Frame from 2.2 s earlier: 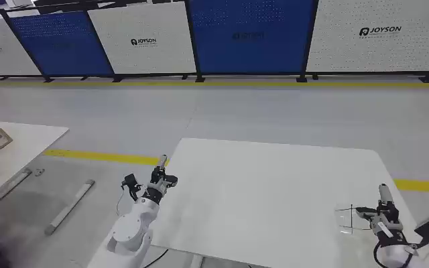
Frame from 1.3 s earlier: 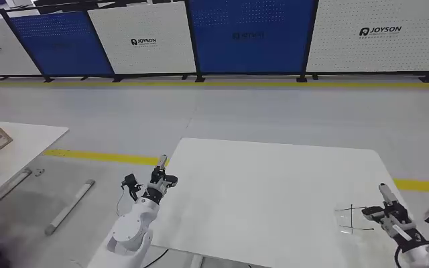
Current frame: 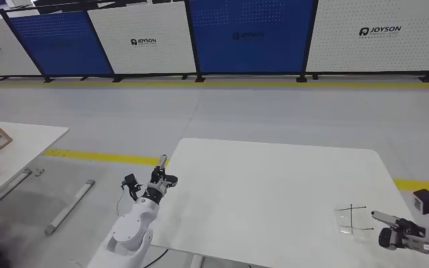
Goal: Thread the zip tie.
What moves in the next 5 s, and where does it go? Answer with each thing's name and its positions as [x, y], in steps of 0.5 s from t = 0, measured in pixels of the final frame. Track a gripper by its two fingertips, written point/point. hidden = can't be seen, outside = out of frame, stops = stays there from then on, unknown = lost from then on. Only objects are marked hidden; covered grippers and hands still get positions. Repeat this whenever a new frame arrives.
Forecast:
black zip tie: [357, 228] [357, 228] [357, 228] [357, 228] [357, 228] [357, 228] [357, 228] [356, 227] [359, 226] [368, 224] [342, 217]
robot's right gripper: [373, 213]/[378, 237] [377, 214]/[386, 242] [365, 213]/[391, 231] [355, 211]/[383, 230] [357, 217]/[378, 236] [364, 219]/[383, 237] [365, 224]/[374, 233] [370, 227]/[372, 229] [377, 225]/[377, 225] [387, 225]/[387, 225] [356, 211]/[356, 212]

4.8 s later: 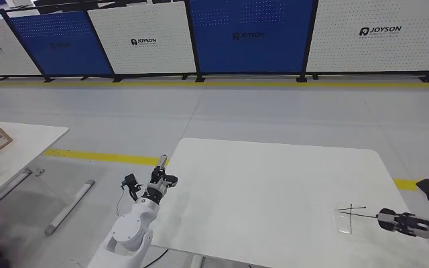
black zip tie: [358, 215] [318, 219] [318, 219] [307, 214] [297, 209] [289, 205] [285, 201] [282, 199] [284, 193] [287, 184] [290, 174]
robot's left gripper: [172, 177]/[164, 154] [172, 177]/[164, 154] [196, 174]/[191, 153] [213, 182]/[213, 162] [245, 211]/[253, 188] [248, 214]/[257, 190] [258, 223]/[262, 192] [263, 224]/[260, 186] [264, 226]/[260, 187] [264, 226]/[260, 187] [272, 232]/[266, 190]
robot's right gripper: [376, 216]/[376, 217] [333, 218]/[333, 218] [333, 218]/[334, 218] [332, 216]/[333, 216] [305, 203]/[305, 203] [303, 202]/[303, 202] [298, 198]/[298, 198] [294, 198]/[295, 197] [295, 197]/[295, 196] [302, 179]/[302, 179] [301, 177]/[301, 177]

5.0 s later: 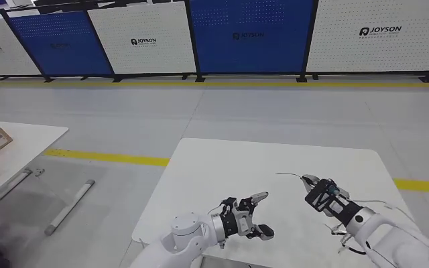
black zip tie: [290, 174] [276, 184] [276, 187] [276, 188] [276, 189] [276, 189] [276, 189] [275, 188] [275, 191] [276, 195] [276, 197]
robot's left gripper: [272, 232]/[266, 190] [281, 221]/[270, 176] [276, 206]/[264, 167] [277, 206]/[265, 167] [278, 195]/[273, 179] [277, 189]/[277, 189] [279, 202]/[270, 173] [278, 188]/[277, 184] [276, 187]/[276, 187] [276, 193]/[276, 193] [272, 191]/[272, 190]
robot's right gripper: [301, 177]/[301, 177] [288, 187]/[288, 187] [286, 190]/[287, 190] [286, 192]/[287, 192] [286, 192]/[287, 192] [286, 192]/[287, 192] [286, 192]/[287, 192] [286, 192]/[287, 192] [286, 196]/[292, 186] [292, 211]/[322, 181] [288, 209]/[311, 187]

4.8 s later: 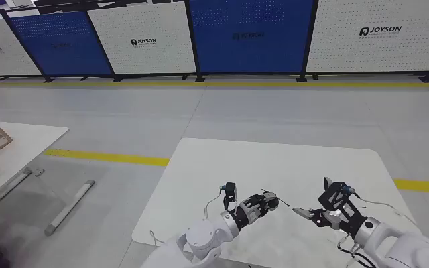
robot's right gripper: [292, 211]/[323, 180] [294, 210]/[300, 201] [293, 206]/[299, 199] [289, 204]/[294, 202] [289, 204]/[290, 205] [283, 204]/[283, 204] [283, 204]/[283, 204] [283, 206]/[283, 206] [283, 205]/[283, 205] [284, 205]/[284, 205] [312, 203]/[311, 211]

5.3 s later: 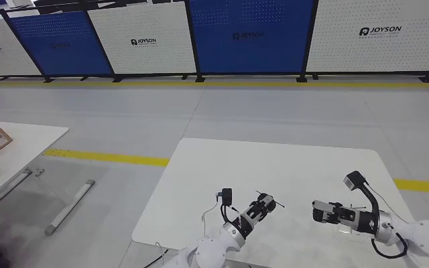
black zip tie: [270, 199] [257, 180] [259, 184] [260, 188] [262, 188] [262, 189] [263, 196] stops
robot's left gripper: [272, 195]/[272, 195] [257, 175]/[257, 175] [254, 176]/[254, 176] [257, 188]/[258, 187] [267, 184]/[267, 184] [262, 183]/[262, 183] [265, 193]/[265, 193] stops
robot's right gripper: [313, 203]/[312, 211] [313, 203]/[312, 211] [313, 203]/[312, 211] [313, 203]/[312, 211] [313, 203]/[312, 211] [313, 203]/[312, 211] [314, 203]/[312, 211] [331, 206]/[338, 206] [345, 204]/[365, 202] [338, 211]/[363, 207] [334, 212]/[364, 210]

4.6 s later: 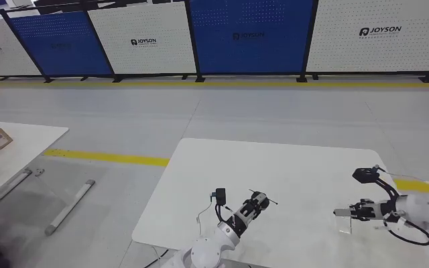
black zip tie: [351, 218] [351, 218] [351, 218] [351, 218] [351, 218] [351, 218] [351, 218] [351, 218] [353, 216] [358, 213] [357, 210]
robot's right gripper: [334, 213]/[362, 209] [333, 209]/[366, 212] [332, 206]/[363, 215] [333, 200]/[369, 214] [337, 204]/[367, 213] [344, 214]/[364, 219] [342, 218]/[360, 223] [343, 218]/[355, 221] [349, 218]/[350, 218] [355, 213]/[355, 214] [354, 211]/[354, 212]

